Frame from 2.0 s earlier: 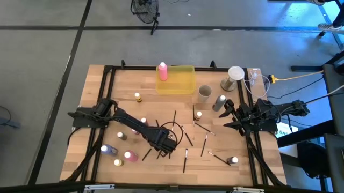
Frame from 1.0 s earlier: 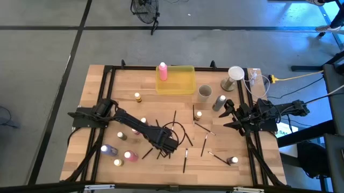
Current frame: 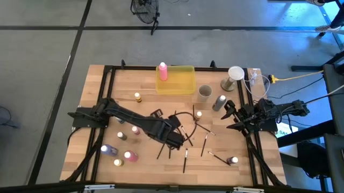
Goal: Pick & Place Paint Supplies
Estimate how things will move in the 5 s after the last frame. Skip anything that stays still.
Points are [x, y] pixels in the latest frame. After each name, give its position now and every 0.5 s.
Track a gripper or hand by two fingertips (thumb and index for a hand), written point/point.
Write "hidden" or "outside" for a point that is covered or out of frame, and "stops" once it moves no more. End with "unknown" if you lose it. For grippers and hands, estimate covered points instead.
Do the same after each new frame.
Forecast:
black paintbrush: [159, 135] hidden [215, 117] [221, 111] [222, 112] [221, 113] [220, 114] [216, 112] [214, 105] [207, 106] [200, 109]
robot's left gripper: [169, 124]/[169, 124] [202, 118]/[202, 118] [218, 114]/[218, 115] [223, 109]/[224, 109] [225, 110]/[225, 110] [223, 113]/[223, 113] [223, 114]/[223, 114] [216, 119]/[216, 123] [173, 131]/[172, 137] [164, 145]/[162, 150] [165, 148]/[163, 153]
robot's right gripper: [227, 127]/[221, 119] [228, 128]/[223, 119] [229, 119]/[226, 109] [225, 117]/[223, 107] [216, 117]/[214, 108] [218, 120]/[216, 113] [215, 118]/[215, 117] [214, 117]/[214, 117] [214, 101]/[214, 100] [203, 108]/[203, 107] [199, 108]/[199, 107]

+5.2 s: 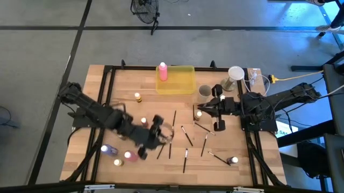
black paintbrush: [198, 107] [196, 95] [193, 83] [209, 84] [209, 86] [206, 86] [204, 87] [204, 87] [204, 88] [203, 91] [203, 94]
robot's left gripper: [168, 138]/[166, 142] [155, 114]/[154, 118] [150, 112]/[149, 116] [150, 113]/[149, 117] [150, 111]/[149, 114] stops
robot's right gripper: [197, 107]/[197, 106] [194, 98]/[194, 97] [192, 82]/[192, 82] [210, 83]/[210, 82] [209, 83]/[209, 82] [206, 84]/[206, 83] [203, 85]/[203, 84] [203, 85]/[203, 84] [203, 85]/[203, 84] [203, 87]/[203, 84] [204, 84]/[204, 80]

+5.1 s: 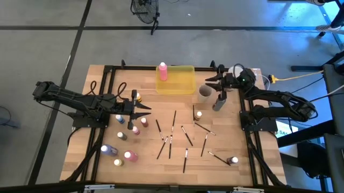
robot's right gripper: [205, 83]/[205, 80] [211, 89]/[209, 84] [222, 94]/[219, 87] [230, 94]/[232, 88] [223, 95]/[226, 90] [221, 101]/[224, 95] [219, 102]/[223, 96] [219, 101]/[222, 97] [221, 101]/[223, 98] [222, 102]/[224, 99] [221, 99]/[223, 95]

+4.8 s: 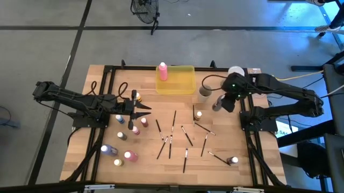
gray paint bottle: [219, 103] [209, 97] [195, 83] [190, 70] [189, 68] stops
robot's right gripper: [221, 100]/[223, 97] [214, 94]/[215, 90] [195, 81]/[197, 77] [191, 66]/[193, 62] [188, 63]/[190, 60] [189, 63]/[191, 60] [188, 64]/[190, 62] [187, 64]/[190, 62] [187, 65]/[189, 63] [186, 67]/[190, 61] [187, 66]/[192, 60]

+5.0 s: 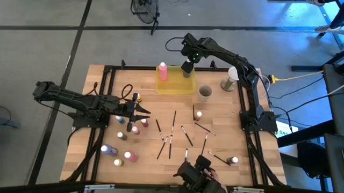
human hand: [204, 172]/[210, 169] [203, 179]/[212, 174] outside outside outside outside outside outside outside outside outside
robot's left gripper: [151, 114]/[150, 117] [151, 113]/[150, 117] [151, 114]/[150, 117] [154, 118]/[153, 121] [155, 117]/[155, 121] [158, 117]/[157, 120] [159, 130]/[158, 133] [161, 133]/[159, 135] [163, 135]/[161, 137] stops
robot's right gripper: [187, 66]/[192, 60] [187, 62]/[192, 54] [190, 78]/[193, 70] [194, 99]/[195, 88] [212, 119]/[210, 106] [215, 127]/[214, 115] [211, 139]/[207, 127] [210, 147]/[205, 135] [210, 151]/[203, 139] [205, 156]/[199, 144] [205, 156]/[199, 144]

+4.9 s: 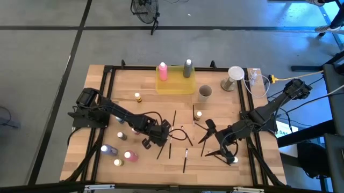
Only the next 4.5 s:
black paintbrush: [160, 130] [160, 130] [160, 130] [160, 130] [160, 130] [160, 130] [160, 130] hidden hidden [170, 142]
robot's left gripper: [164, 137]/[162, 139] [164, 137]/[162, 139] [164, 137]/[162, 139] [164, 138]/[162, 140] [165, 138]/[162, 140] [165, 138]/[162, 140] [164, 139]/[162, 141] [162, 139]/[161, 139] [163, 138]/[163, 138] [173, 141]/[173, 141]

